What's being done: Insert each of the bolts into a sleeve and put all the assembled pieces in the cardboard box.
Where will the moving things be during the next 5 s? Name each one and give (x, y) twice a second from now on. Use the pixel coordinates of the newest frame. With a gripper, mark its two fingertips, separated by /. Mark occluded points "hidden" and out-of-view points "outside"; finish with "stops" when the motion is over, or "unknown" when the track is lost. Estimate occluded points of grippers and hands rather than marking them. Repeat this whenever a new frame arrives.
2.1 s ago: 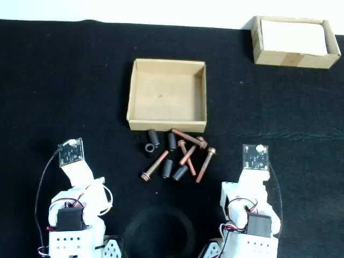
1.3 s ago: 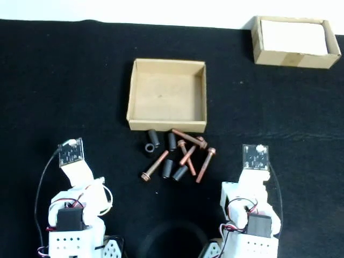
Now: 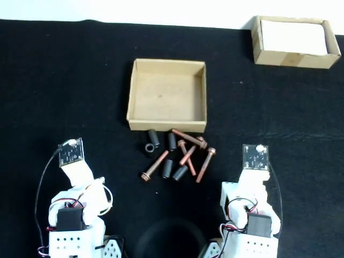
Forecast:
left gripper: (90, 182)/(96, 180) (90, 181)/(96, 179) (84, 162)/(90, 161) (77, 164)/(83, 162) (70, 165)/(76, 164) (67, 167)/(74, 165) (69, 168)/(75, 166) (71, 172)/(78, 170) (74, 177)/(80, 175) (85, 189)/(92, 187) (91, 192)/(97, 190)
right gripper: (237, 185)/(243, 186) (237, 185)/(243, 186) (237, 185)/(243, 186) (234, 186)/(241, 186) (230, 186)/(238, 186) (237, 179)/(246, 179) (250, 167)/(262, 168) (257, 151)/(272, 151) (227, 156)/(242, 156) (200, 170)/(215, 168) (185, 177)/(200, 174)

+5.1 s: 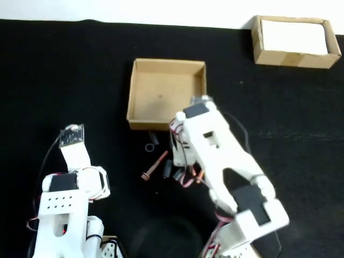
black sleeve: (180, 173) (180, 173) (180, 173) (180, 173) (181, 173) hidden hidden hidden (316, 149) hidden hidden
left gripper: (91, 192)/(97, 190) (91, 192)/(97, 190) (91, 192)/(97, 190) (91, 192)/(97, 190) (91, 192)/(97, 190) (90, 187)/(96, 185) (87, 178)/(94, 177) (85, 170)/(91, 168) (104, 167)/(111, 166) (161, 154)/(170, 155) (185, 154)/(196, 156)
right gripper: (183, 177)/(198, 175) (172, 177)/(188, 174) (169, 177)/(185, 174) (171, 176)/(185, 175) (174, 175)/(186, 175) (195, 162)/(206, 164) (227, 142)/(238, 146) (259, 123)/(271, 127) (310, 144)/(322, 152) outside outside

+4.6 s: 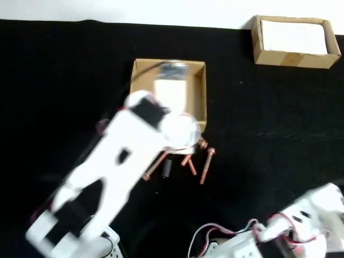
black sleeve: hidden hidden hidden hidden hidden (288, 163) (217, 143) (210, 149) (209, 147) hidden hidden
copper bolt: (207, 166) (207, 166) (207, 166) (212, 156) (219, 139) (212, 114) (174, 97) (166, 103) (203, 100) (208, 106) (213, 112)
left gripper: (174, 151)/(184, 152) (187, 155)/(199, 156) (201, 159)/(215, 161) (210, 150)/(223, 153) (217, 134)/(226, 136) (209, 111)/(216, 114) (169, 95)/(177, 103) (160, 100)/(171, 108) (196, 100)/(209, 105) (202, 106)/(214, 111) (207, 112)/(219, 117)
right gripper: outside outside outside outside outside (282, 159)/(294, 164) (211, 144)/(224, 142) (203, 150)/(217, 147) (202, 148)/(216, 145) stops

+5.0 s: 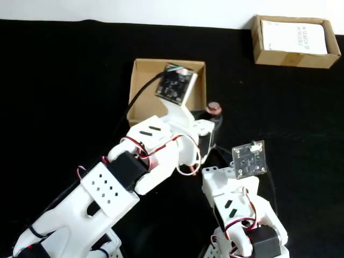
black sleeve: hidden hidden hidden (219, 130) (215, 92) (182, 81) hidden hidden hidden hidden hidden
copper bolt: (213, 112) (215, 120) (217, 128) (219, 125) (215, 88) (180, 80) hidden hidden hidden hidden hidden
left gripper: (207, 112)/(219, 117) (200, 124)/(212, 130) (192, 135)/(204, 143) (170, 140)/(181, 147) (101, 126)/(106, 127) (75, 141)/(80, 141) (73, 147)/(79, 146) (72, 153)/(77, 152) stops
right gripper: (203, 147)/(216, 145) (206, 144)/(219, 143) (209, 141)/(222, 140) (212, 130)/(226, 130) (208, 92)/(221, 92) (177, 89)/(185, 79) (173, 103)/(180, 92) (168, 116)/(176, 105) (162, 139)/(171, 130) (156, 163)/(169, 159) (161, 171)/(174, 168)

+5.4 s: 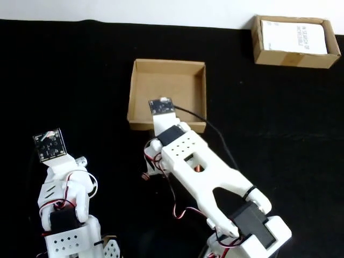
black sleeve: (168, 169) hidden hidden hidden hidden (275, 161) (293, 173) (311, 186) (321, 194) stops
left gripper: (71, 156)/(77, 154) (71, 156)/(77, 154) (71, 156)/(77, 154) (72, 158)/(78, 156) (74, 163)/(80, 161) (83, 167)/(89, 165) (119, 162)/(128, 161) (155, 158)/(167, 156) (174, 154)/(190, 154) (175, 152)/(191, 152) (173, 151)/(186, 151)
right gripper: (161, 172)/(175, 169) (162, 170)/(174, 168) (162, 167)/(173, 166) (181, 164)/(191, 165) (228, 160)/(239, 163) (269, 159)/(280, 164) (288, 170)/(296, 178) (306, 181)/(313, 191) (316, 188)/(321, 200) stops

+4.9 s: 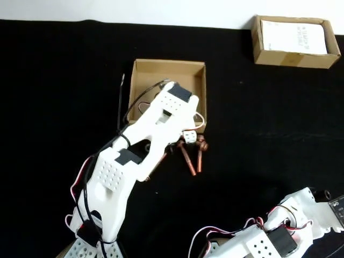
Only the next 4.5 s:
black sleeve: (322, 196) (322, 196) (300, 168) (248, 165) (217, 160) (212, 143) (210, 138) hidden hidden (210, 138)
copper bolt: (187, 157) (182, 160) (192, 148) (159, 114) (136, 95) (184, 103) (200, 104) (219, 98) (214, 110) (213, 125)
left gripper: (171, 151)/(186, 150) (178, 151)/(186, 152) (190, 138)/(197, 139) (154, 111)/(164, 114) (130, 95)/(142, 99) (178, 100)/(191, 105) (195, 104)/(206, 108) (213, 97)/(225, 102) (209, 108)/(220, 113) (203, 120)/(215, 128)
right gripper: (317, 190)/(322, 202) (317, 190)/(322, 202) (292, 163)/(305, 173) (241, 165)/(255, 169) (210, 164)/(224, 163) (205, 147)/(219, 146) (203, 142)/(217, 141) stops

